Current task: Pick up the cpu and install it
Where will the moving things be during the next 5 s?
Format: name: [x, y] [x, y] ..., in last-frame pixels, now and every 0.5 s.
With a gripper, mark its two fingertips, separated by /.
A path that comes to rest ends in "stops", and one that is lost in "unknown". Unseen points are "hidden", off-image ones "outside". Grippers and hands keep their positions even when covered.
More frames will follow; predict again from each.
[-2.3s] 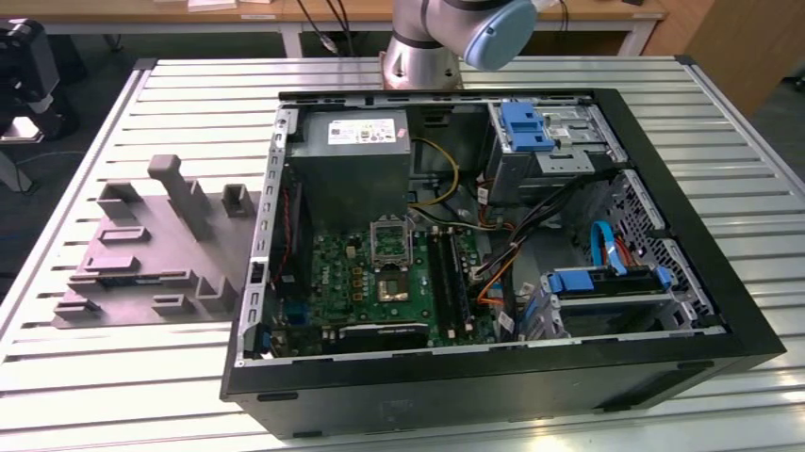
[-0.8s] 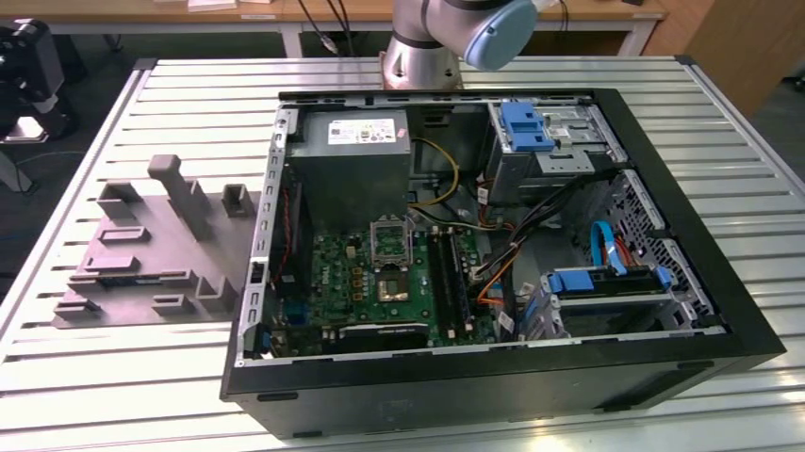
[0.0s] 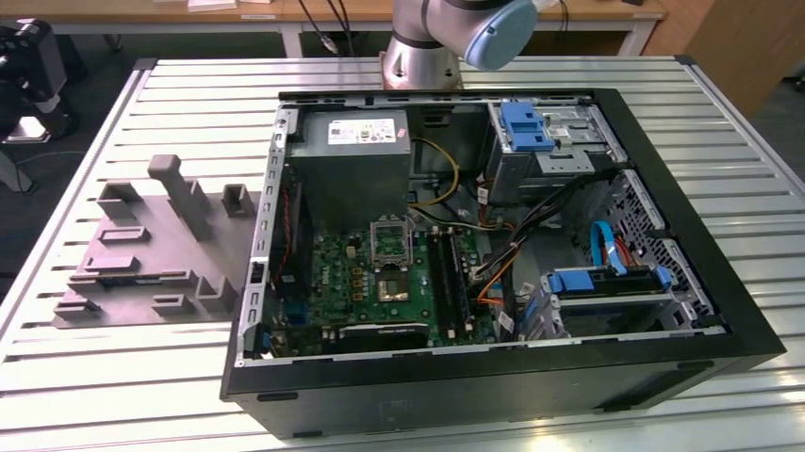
square silver CPU: [28, 129] [31, 129] [34, 129] [37, 129] [39, 129] [41, 129] [43, 129] [45, 129] stops
gripper: [65, 139]/[25, 141] [67, 139]/[26, 140] [74, 138]/[34, 140] [75, 138]/[35, 140] [76, 138]/[36, 140] [78, 138]/[38, 140] [80, 138]/[40, 140] stops

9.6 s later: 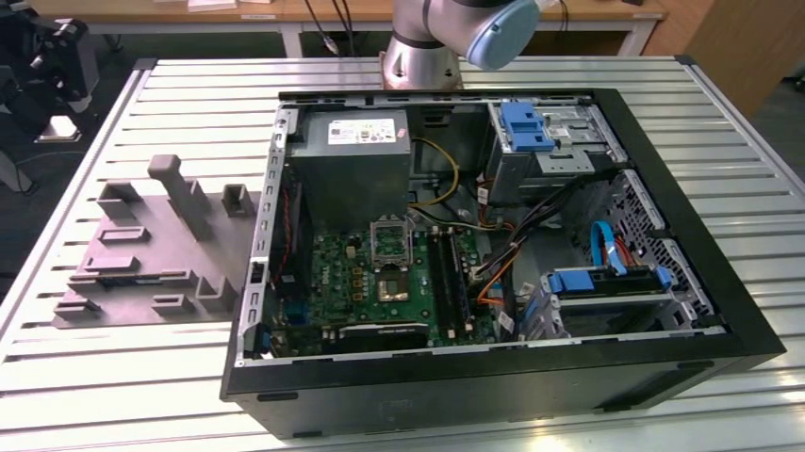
square silver CPU: [58, 129] [59, 129] [61, 129] [64, 129] [67, 128] [68, 128] [69, 128] stops

